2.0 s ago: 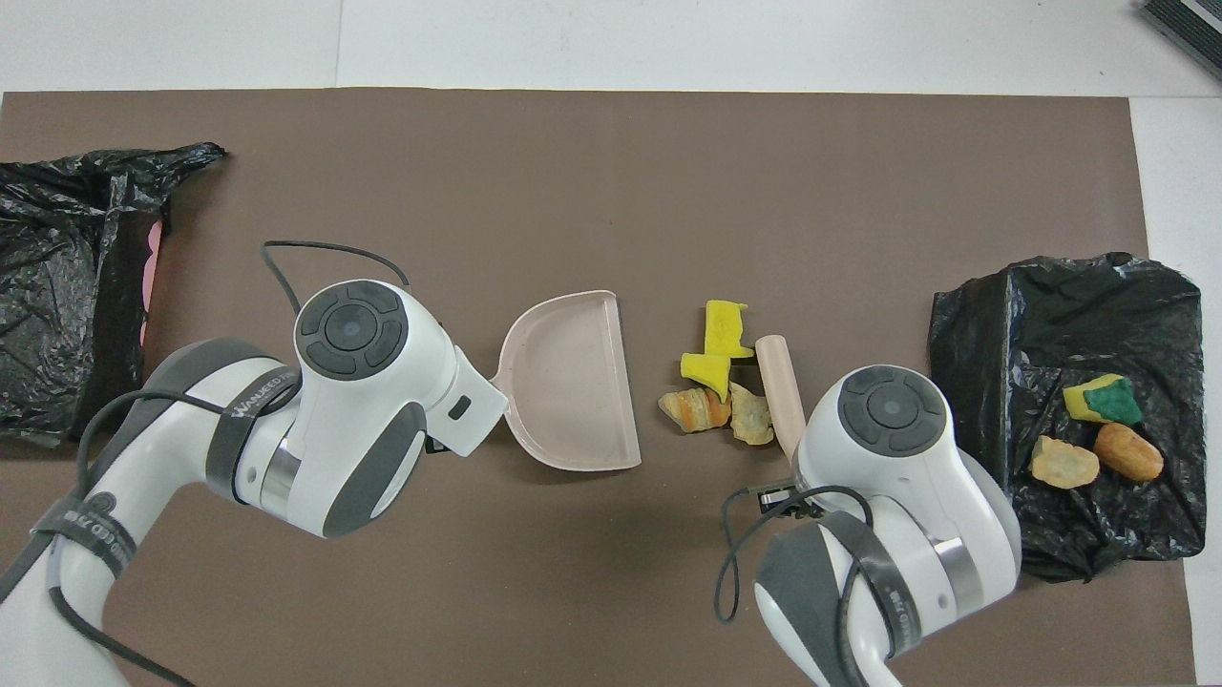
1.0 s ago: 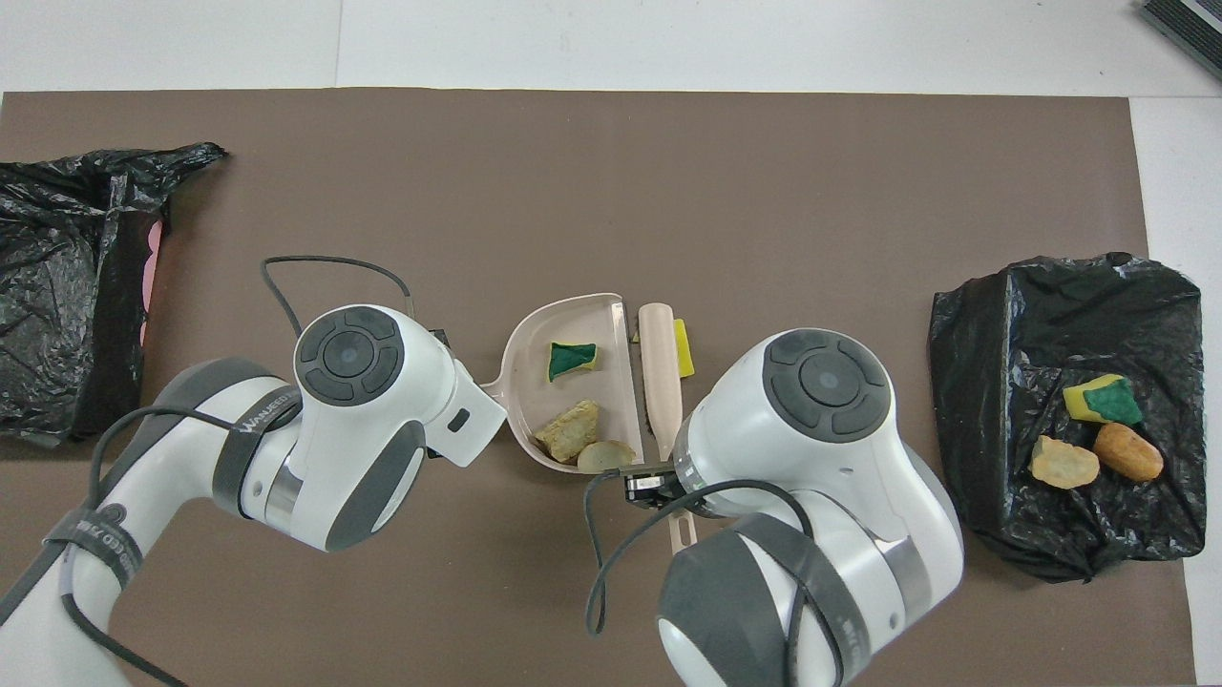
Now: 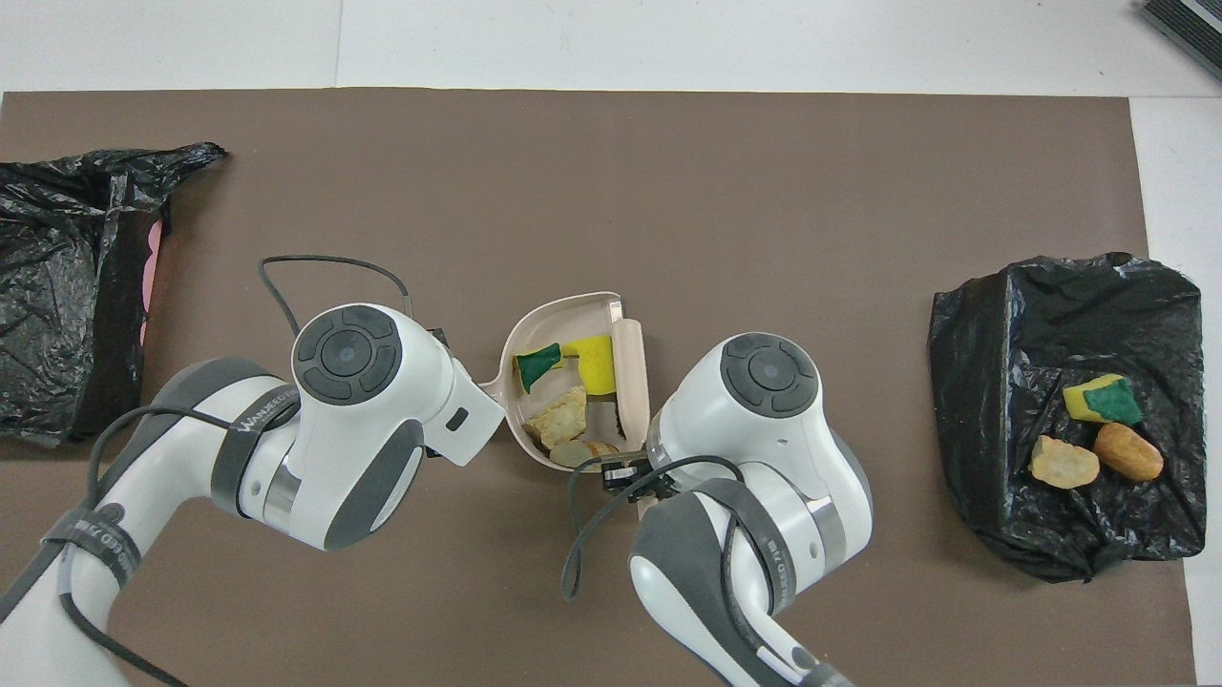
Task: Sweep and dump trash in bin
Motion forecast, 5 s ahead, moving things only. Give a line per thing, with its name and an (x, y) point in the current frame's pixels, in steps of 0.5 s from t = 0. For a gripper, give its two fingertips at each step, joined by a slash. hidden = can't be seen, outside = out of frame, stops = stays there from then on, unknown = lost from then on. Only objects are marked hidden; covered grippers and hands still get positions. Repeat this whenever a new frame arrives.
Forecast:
beige dustpan: (556, 384) (555, 383) (554, 382) (550, 380) (536, 368) (483, 336) (320, 284) (176, 287) (38, 299) hidden hidden
beige hand brush: (638, 435) (620, 439) (645, 433) (668, 446) (686, 482) (691, 488) (692, 494) (682, 499) (631, 519) (610, 527) (618, 530)
yellow sponge piece: (592, 363) (576, 361) (594, 357) (592, 355) (576, 343) (526, 309) (371, 259) (236, 261) (66, 276) (10, 289) (5, 287)
green and yellow sponge piece: (538, 365) (532, 364) (531, 363) (529, 361) (515, 351) (462, 317) (304, 267) (165, 267) hidden hidden hidden
chunky bread piece: (557, 416) (553, 410) (552, 410) (550, 408) (536, 397) (483, 364) (323, 319) (182, 324) hidden hidden hidden
slim bread piece: (582, 452) (578, 454) (582, 452) (580, 450) (566, 439) (516, 406) (355, 366) (210, 376) (52, 386) (47, 355) (69, 336)
robot's left gripper: (451, 408)/(448, 384) (449, 408)/(447, 383) (448, 407)/(445, 382) (444, 405)/(442, 381) (405, 378)/(402, 354) (316, 337)/(313, 311) (158, 314)/(156, 286) (1, 316)/(2, 285) outside outside outside
robot's right gripper: (654, 491)/(634, 493) (637, 496)/(616, 496) (668, 505)/(646, 507) (710, 539)/(686, 541) (707, 561)/(682, 561) (710, 565)/(686, 565) (711, 567)/(687, 567) (700, 573)/(676, 573) (639, 596)/(617, 595) (617, 593)/(597, 592) (640, 598)/(619, 596)

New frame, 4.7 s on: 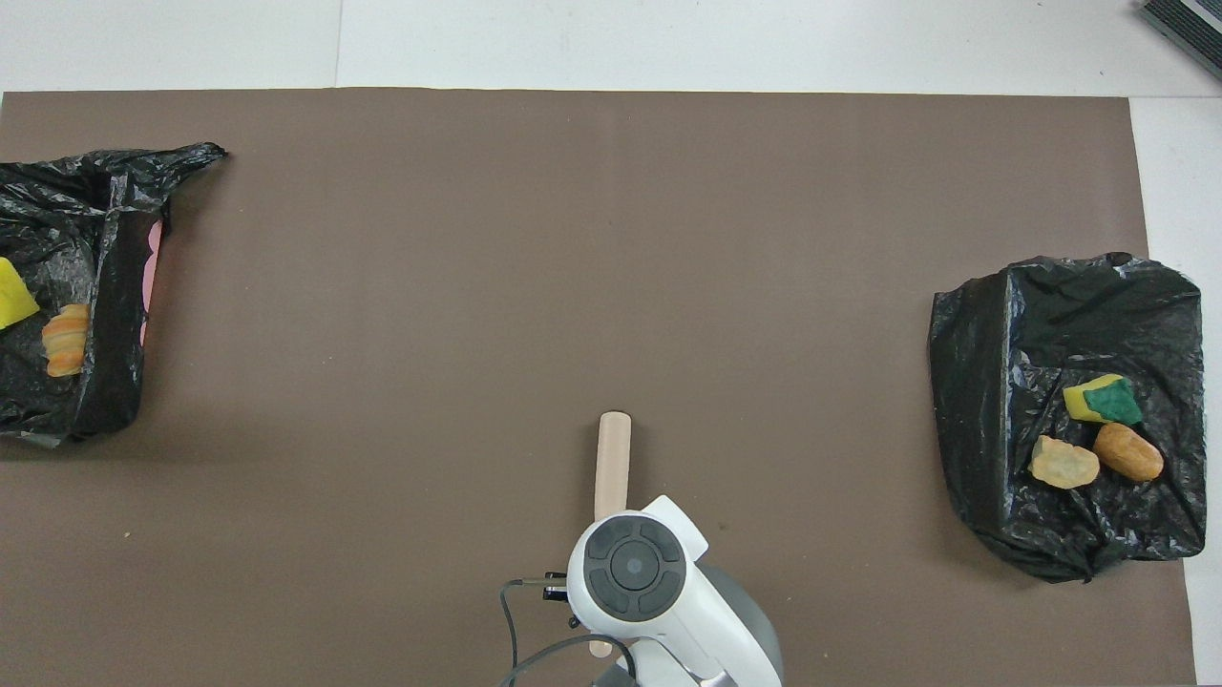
beige dustpan: hidden hidden hidden hidden hidden (55, 273) (235, 242) (437, 219) (567, 234) (599, 261) (600, 261)
robot's left gripper: outside outside outside outside outside outside (169, 308)/(150, 287) (413, 307)/(390, 295) (568, 338)/(544, 335) (609, 346)/(564, 347) (549, 287)/(473, 295)
robot's right gripper: (617, 595)/(597, 593) (639, 597)/(618, 595) (632, 608)/(612, 606) (651, 606)/(610, 603) (662, 573)/(586, 564) (765, 463)/(684, 454) (862, 368)/(771, 354) (1001, 345)/(892, 319) outside/(1170, 330) outside/(1159, 360) outside/(1134, 357)

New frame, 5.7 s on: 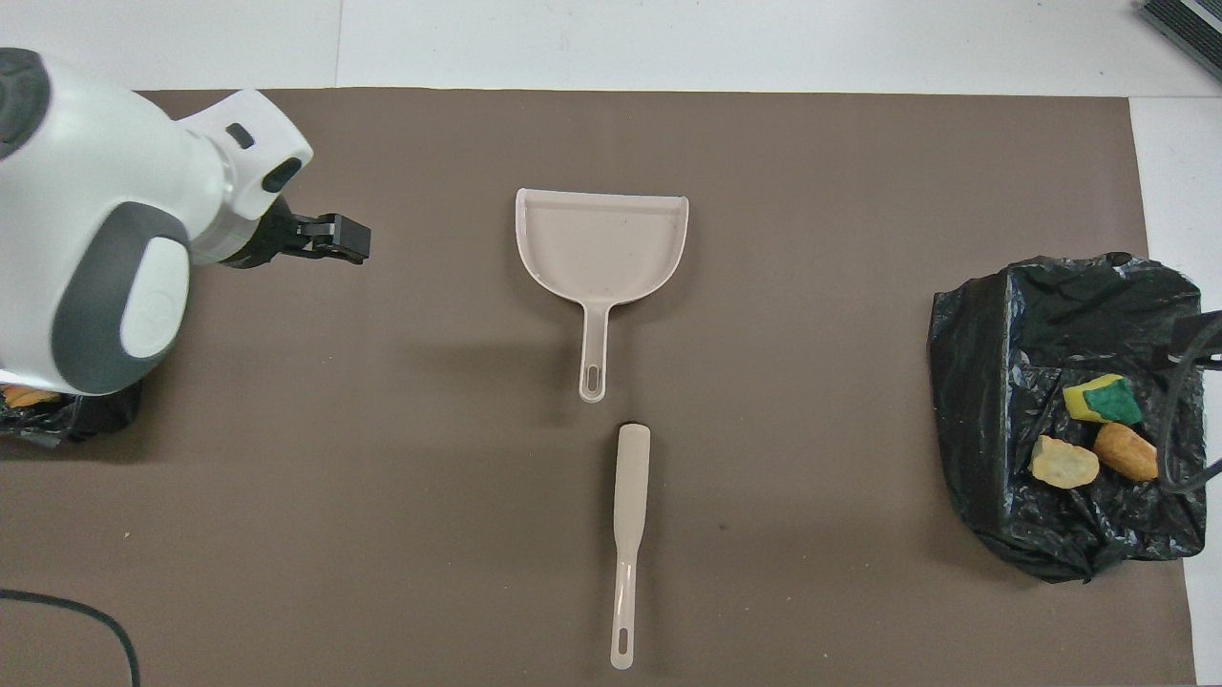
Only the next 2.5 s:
robot's left gripper: (314, 254)/(226, 250) (145, 289)/(50, 284) (101, 327)/outside (91, 348)/outside (66, 350)/outside (64, 355)/outside
robot's right gripper: outside/(1160, 357) (1207, 384)/(1092, 360) (1195, 383)/(1080, 361) (1196, 383)/(1082, 361) (1198, 383)/(1084, 361) (1211, 403)/(1094, 380)

